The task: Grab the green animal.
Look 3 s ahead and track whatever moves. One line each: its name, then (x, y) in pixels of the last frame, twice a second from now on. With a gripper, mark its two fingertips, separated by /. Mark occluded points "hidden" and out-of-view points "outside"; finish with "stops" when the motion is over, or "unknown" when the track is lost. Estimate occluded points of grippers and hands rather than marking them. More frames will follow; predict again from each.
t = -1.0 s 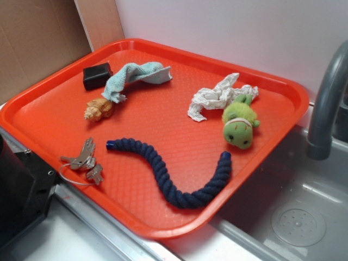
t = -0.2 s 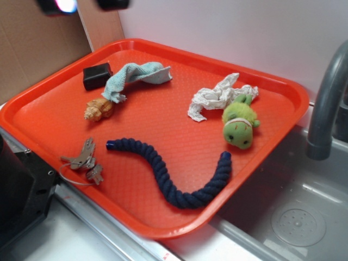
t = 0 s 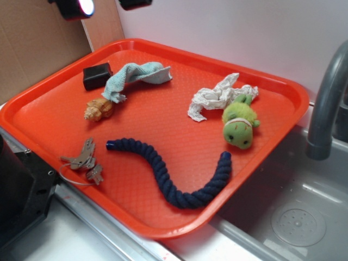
green plush animal: (240, 122) (240, 122) (240, 122) (240, 124) (231, 132) (194, 85) (158, 37)
dark blue rope: (173, 181) (173, 181) (173, 181) (173, 181) (171, 182) (162, 186) (153, 190)
robot's right gripper: (100, 23)/(146, 13) (100, 23)/(146, 12) (181, 79)/(226, 77) (225, 124)/(270, 125) (225, 149)/(265, 149) (203, 176)/(229, 182) (156, 42)/(178, 46)

